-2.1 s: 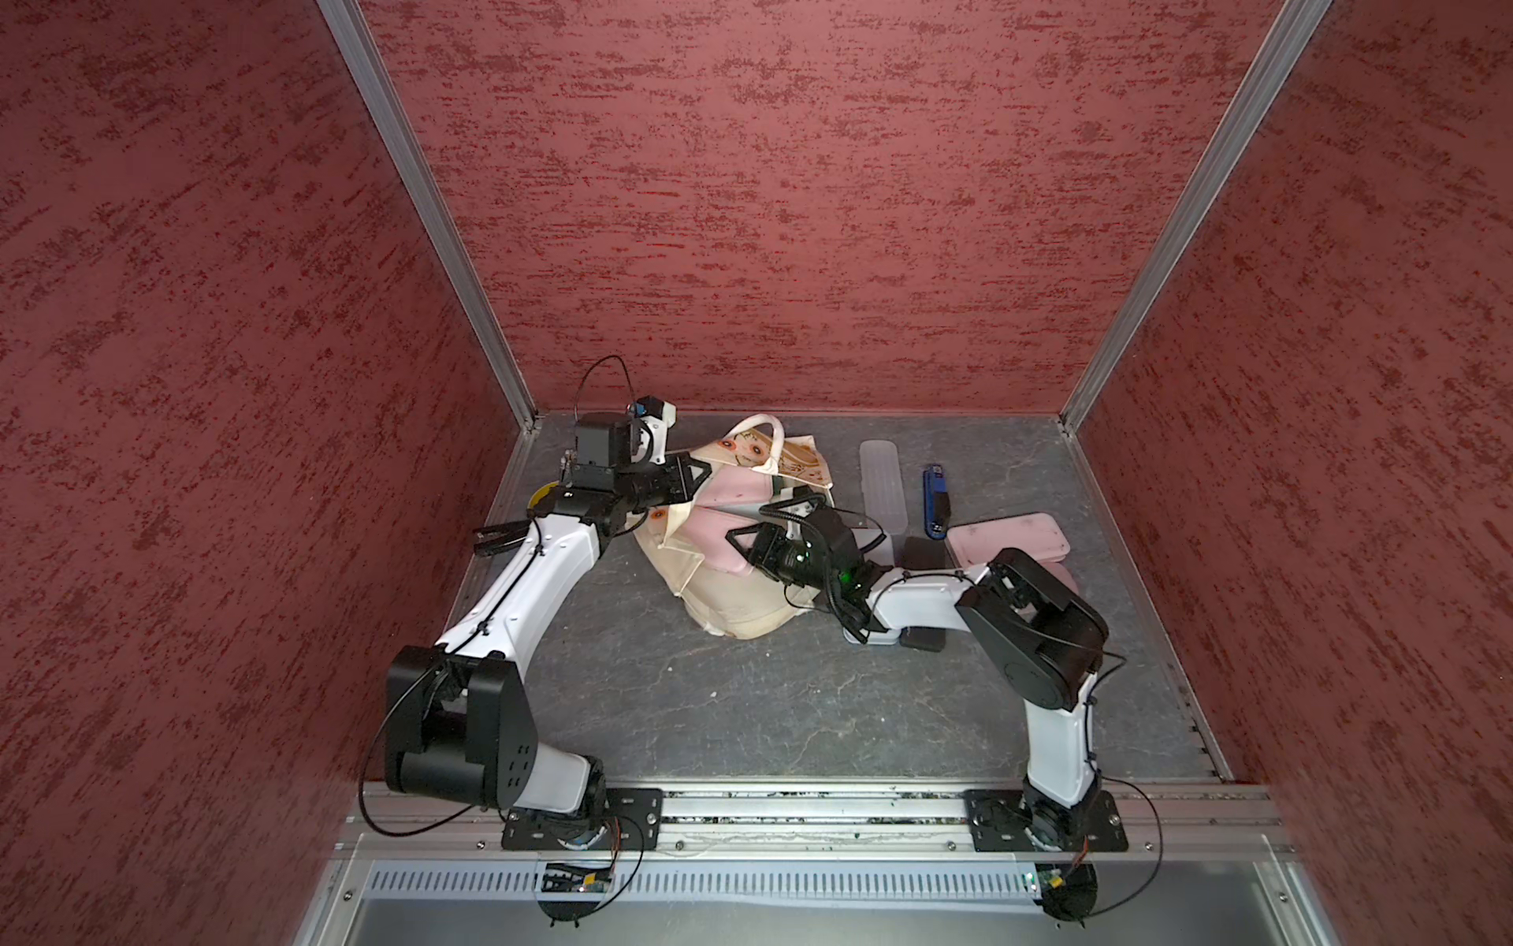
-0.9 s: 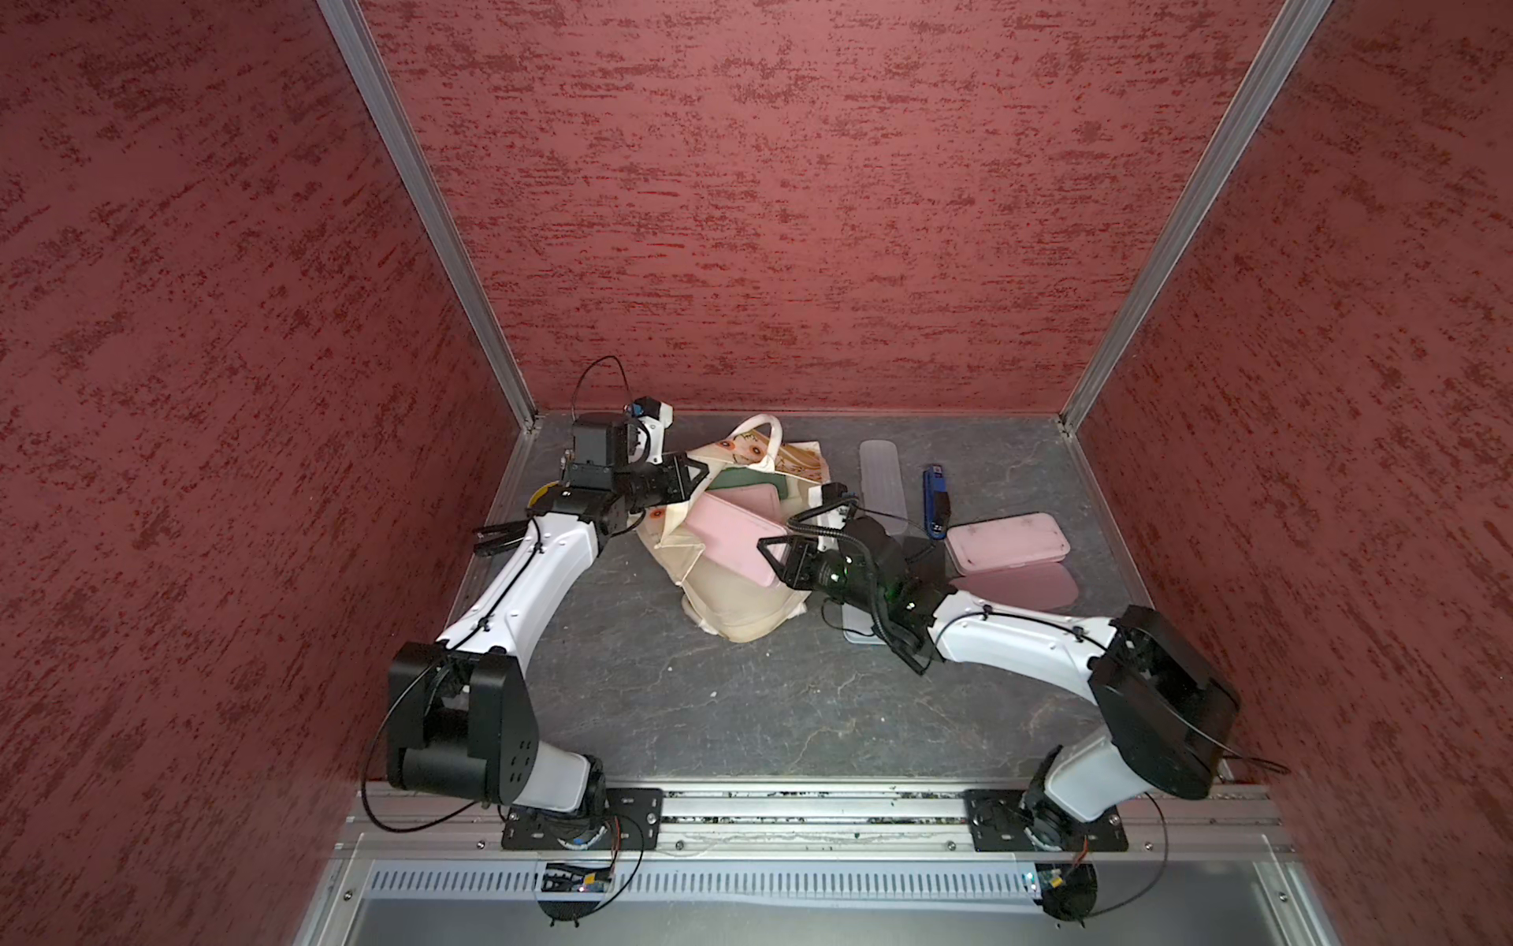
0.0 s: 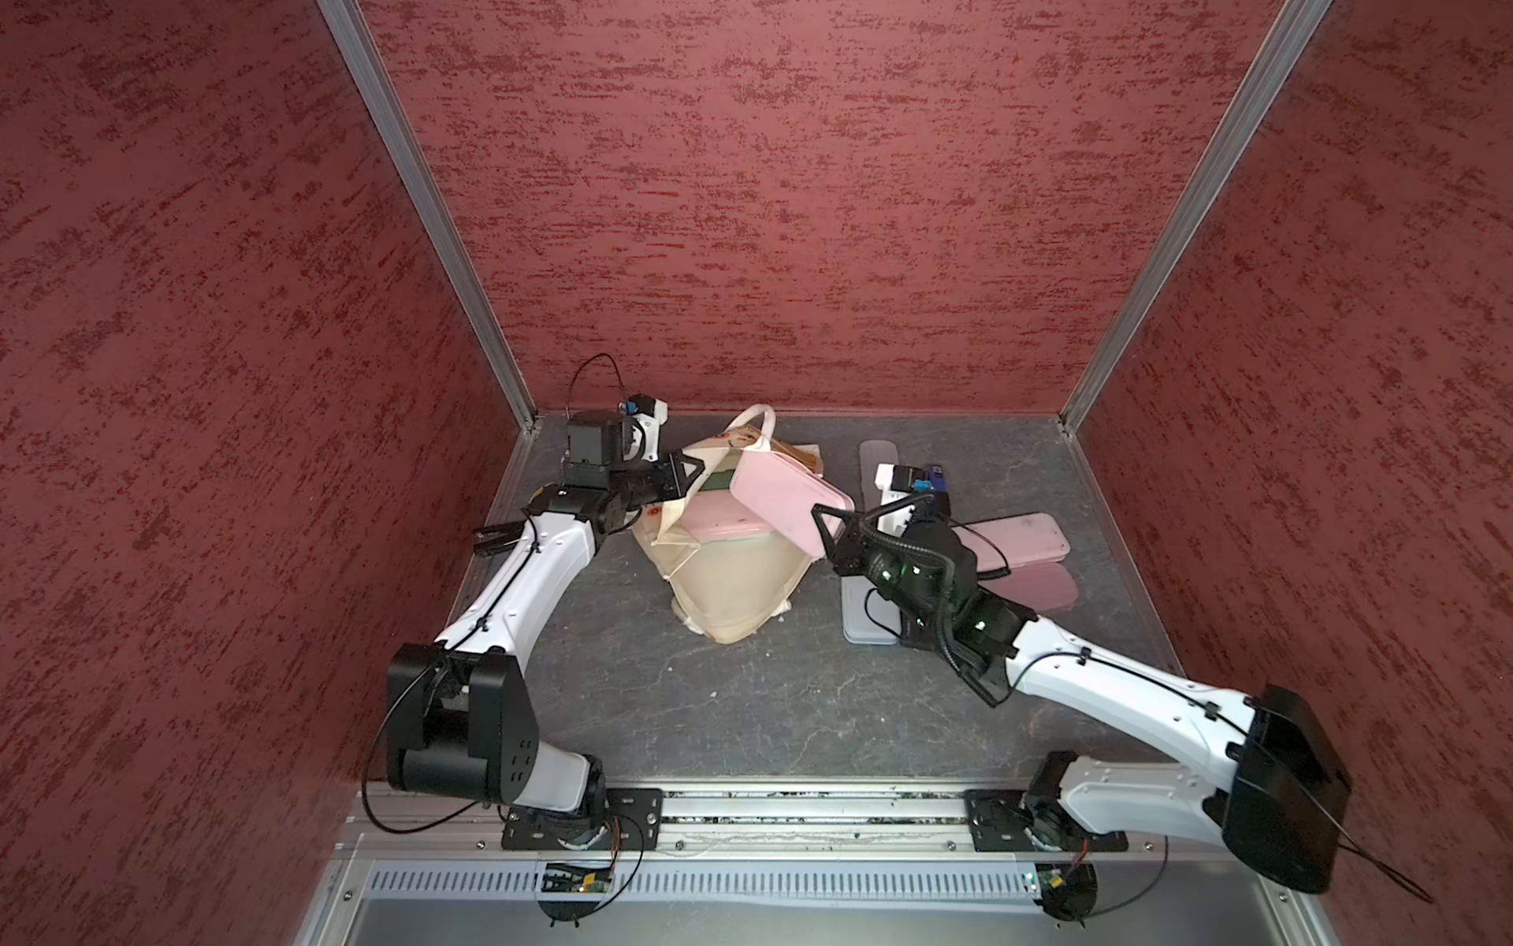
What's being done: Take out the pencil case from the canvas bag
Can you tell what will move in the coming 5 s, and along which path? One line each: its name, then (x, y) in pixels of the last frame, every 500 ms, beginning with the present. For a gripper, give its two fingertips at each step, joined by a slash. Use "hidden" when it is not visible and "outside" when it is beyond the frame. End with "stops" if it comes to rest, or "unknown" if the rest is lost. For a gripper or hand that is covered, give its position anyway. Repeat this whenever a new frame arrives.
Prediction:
plain pink pencil case: (792, 501) (835, 501) (851, 499) (901, 490) (894, 504) (892, 504) (874, 567) (864, 611) (859, 638) (853, 665) (848, 666)
right gripper: (813, 506)/(823, 530) (858, 497)/(863, 520) (882, 492)/(886, 516) (931, 487)/(931, 511) (912, 497)/(910, 520) (916, 499)/(914, 520) (906, 554)/(911, 575) (895, 590)/(903, 611) (891, 614)/(901, 635) (886, 639)/(898, 660) (892, 630)/(908, 655)

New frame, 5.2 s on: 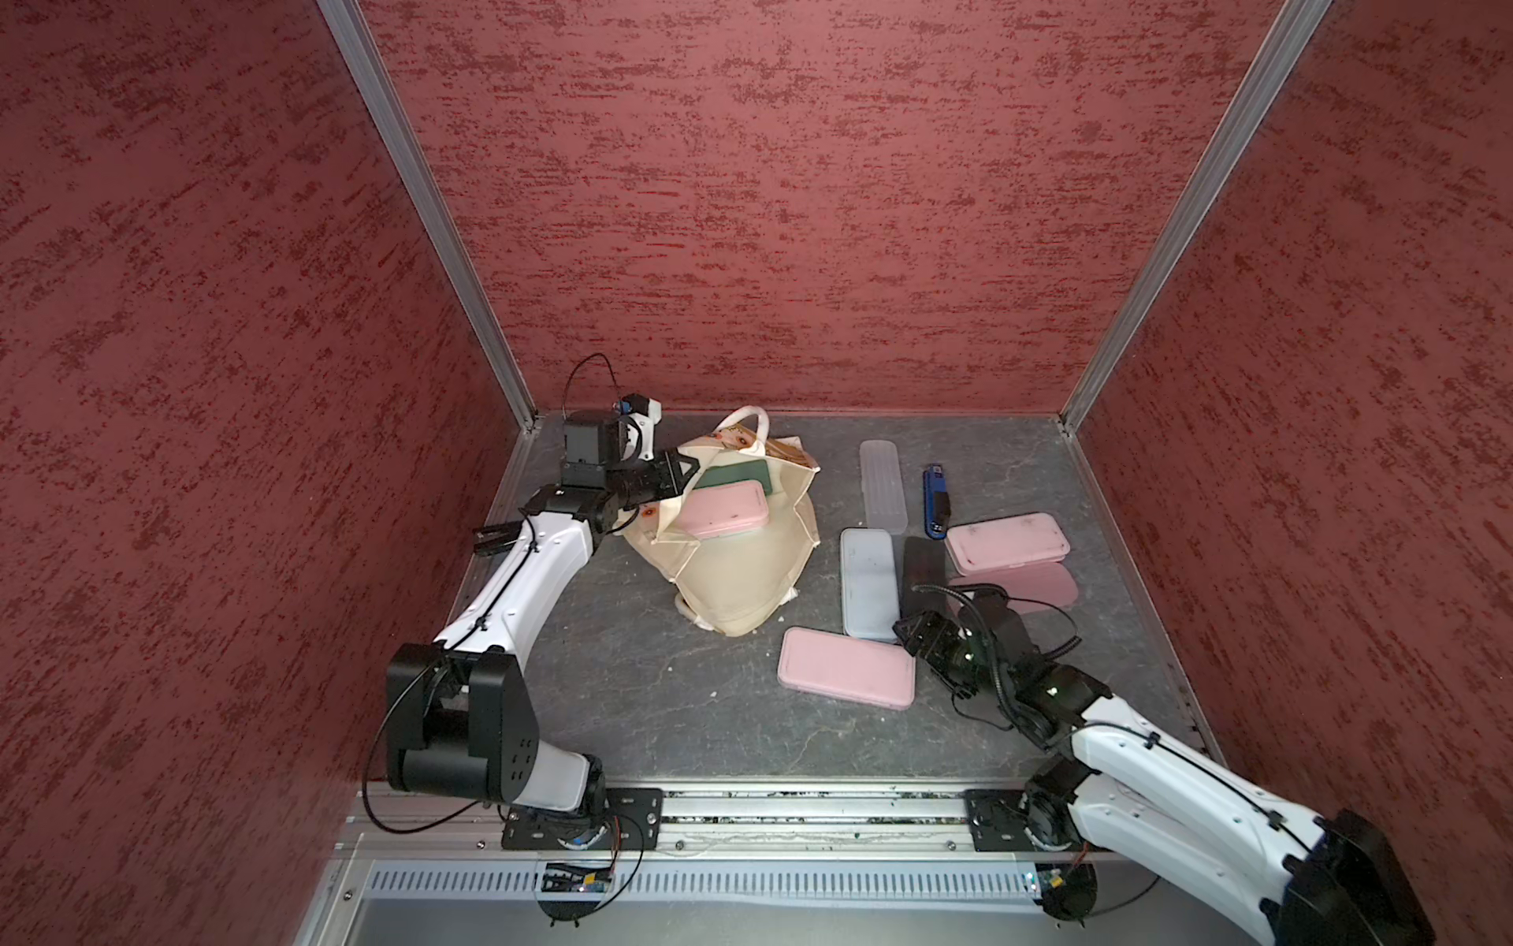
right gripper: (894, 627)/(912, 653) (888, 593)/(905, 623) (870, 539)/(889, 577) (813, 537)/(839, 579) (760, 552)/(801, 588) (701, 554)/(750, 580) (664, 556)/(725, 575) (647, 563)/(720, 575) (645, 565)/(716, 575) (645, 539)/(719, 563) (651, 533)/(716, 549)

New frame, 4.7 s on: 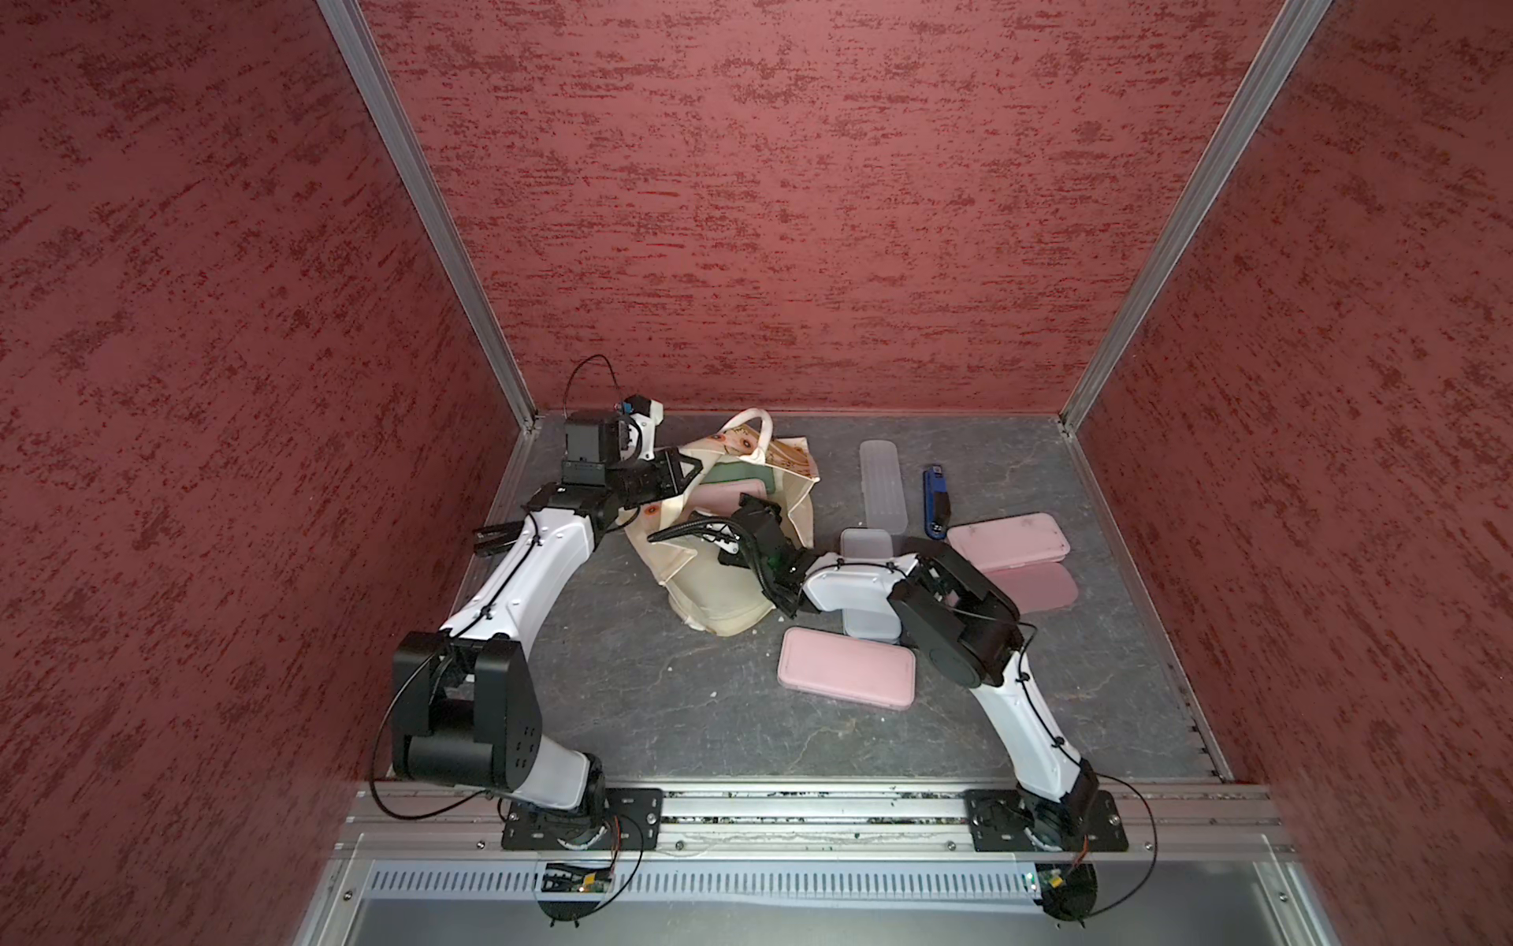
right gripper: (648, 537)/(719, 561) (653, 530)/(714, 542) (678, 452)/(721, 492) (687, 451)/(727, 504) (708, 457)/(731, 506) (730, 487)/(735, 514) (726, 477)/(733, 505) (729, 473)/(735, 501) (730, 473)/(735, 501) (730, 488)/(741, 517) (725, 499)/(739, 528)

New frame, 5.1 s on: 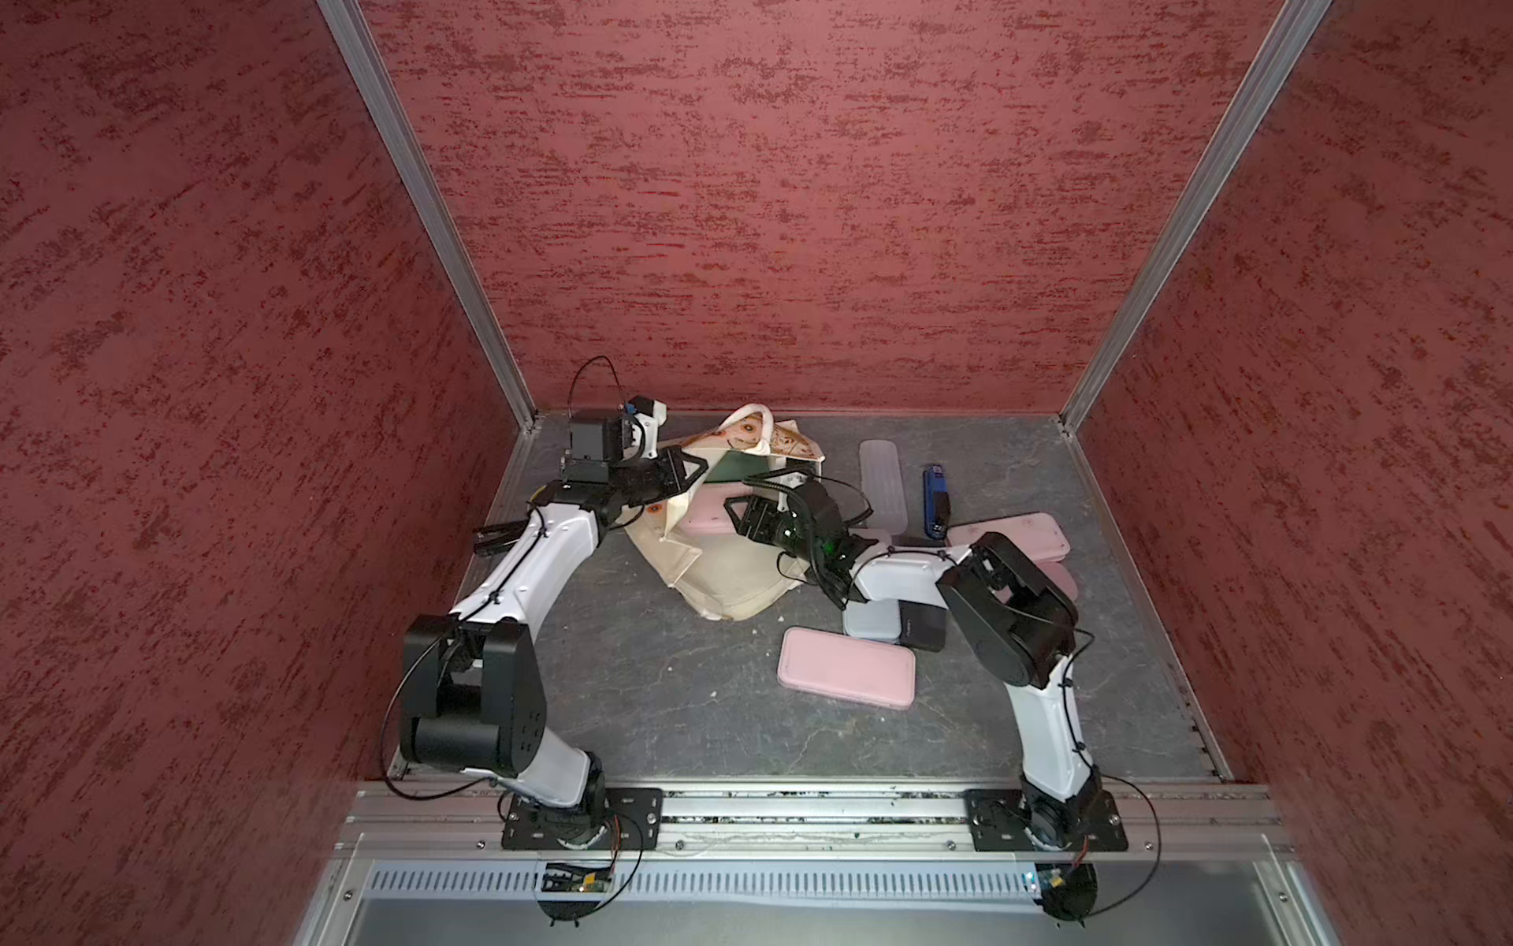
pink pencil case with small print: (719, 508) (719, 517) (719, 520) (719, 520) (719, 518) (718, 516) (717, 519) (723, 524) (733, 521) (745, 516) (764, 508)
right gripper: (723, 501)/(738, 530) (729, 505)/(739, 532) (730, 508)/(740, 534) (727, 509)/(741, 536) (724, 513)/(744, 541) (723, 510)/(746, 539) (735, 518)/(751, 541) (744, 528)/(758, 552) (760, 523)/(772, 547) (778, 516)/(787, 539) (797, 511)/(804, 532)

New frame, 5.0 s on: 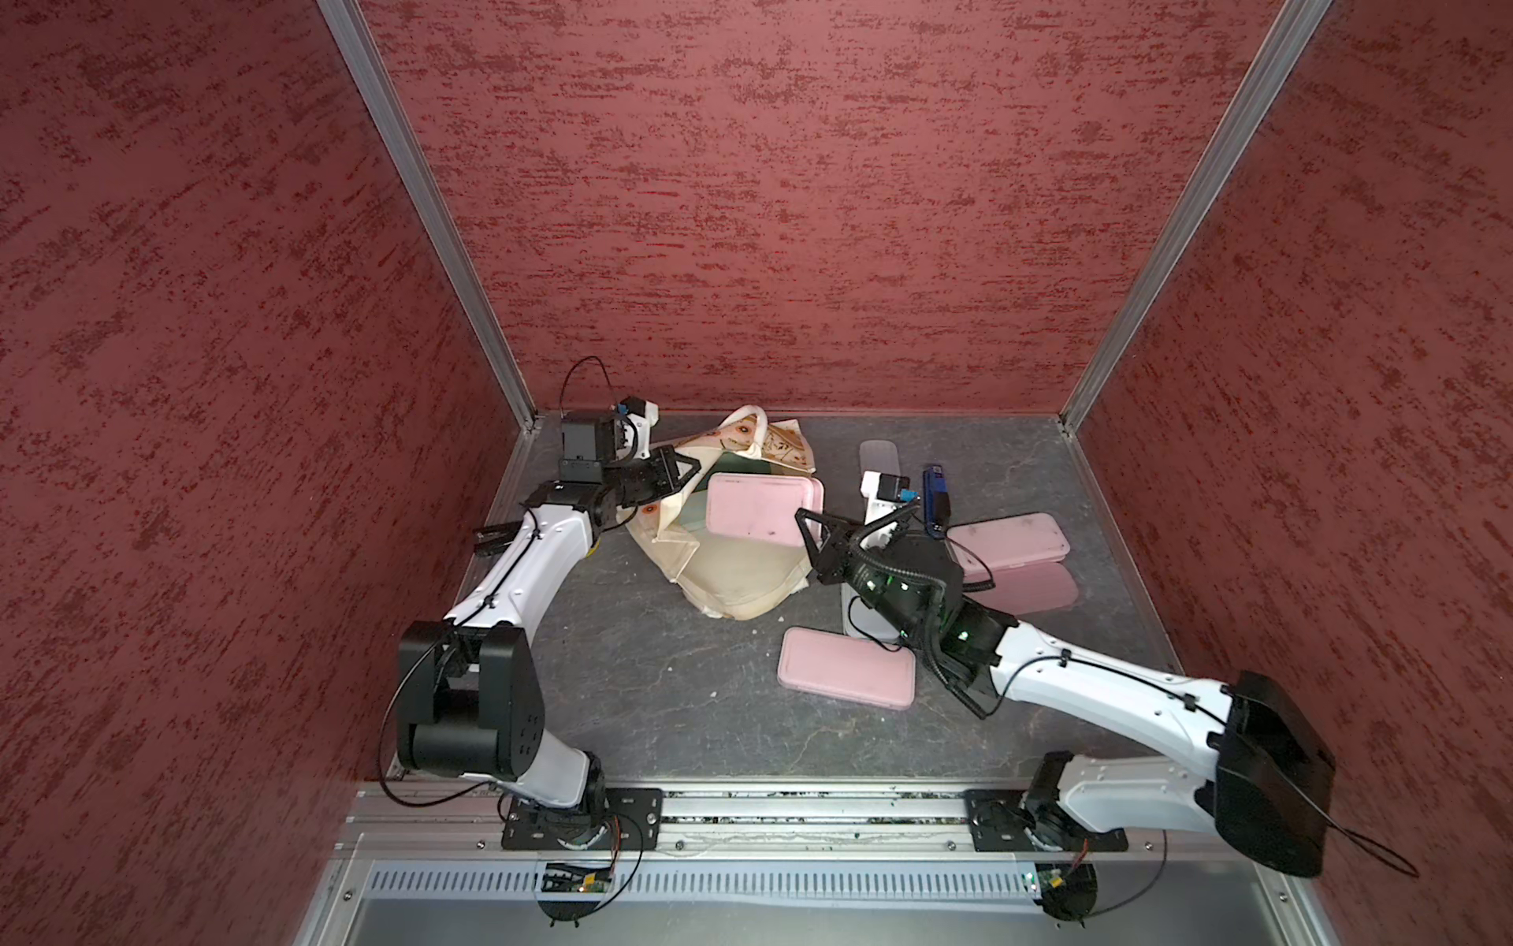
pink pencil case with small print: (764, 508) (761, 511) (764, 518) (880, 428) (884, 430) (857, 455) (844, 459) stops
right gripper: (797, 511)/(804, 532) (806, 513)/(816, 532) (816, 518)/(825, 537) (922, 442)/(924, 466) (914, 438)/(912, 462) (880, 457)/(879, 480) (861, 461)/(863, 485) stops

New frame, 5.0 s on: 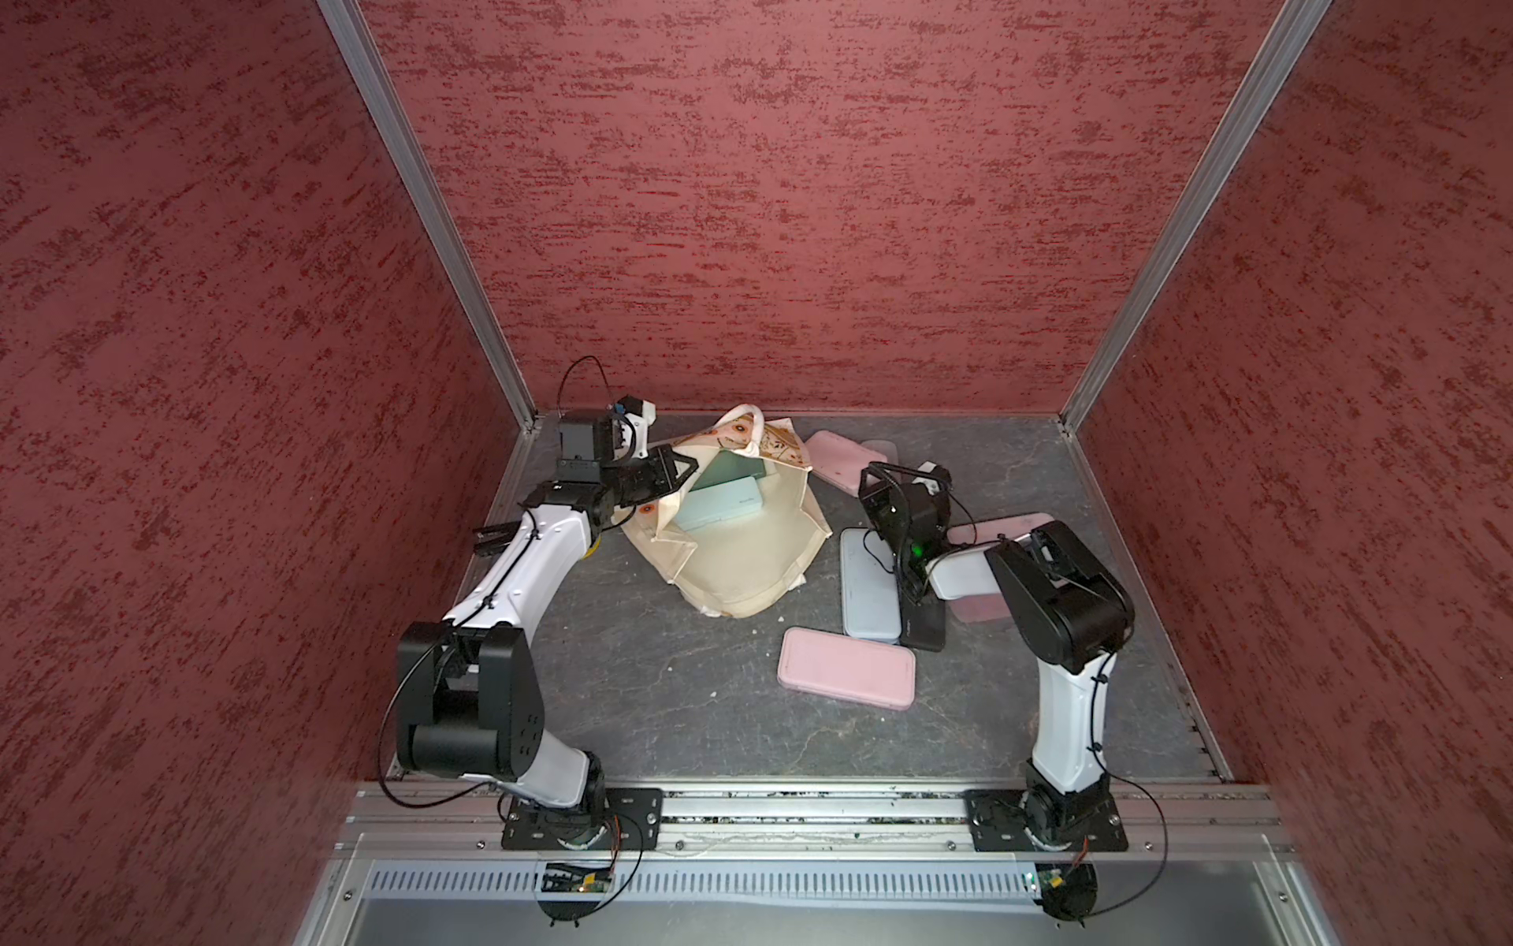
right gripper: (863, 468)/(860, 492) (851, 482)/(853, 504) (832, 480)/(839, 504) (831, 468)/(839, 498) (834, 443)/(839, 479) (789, 468)/(798, 521) (718, 531)/(733, 584) (705, 514)/(721, 558) (691, 496)/(705, 534) (690, 494)/(706, 528) (698, 490)/(711, 523)

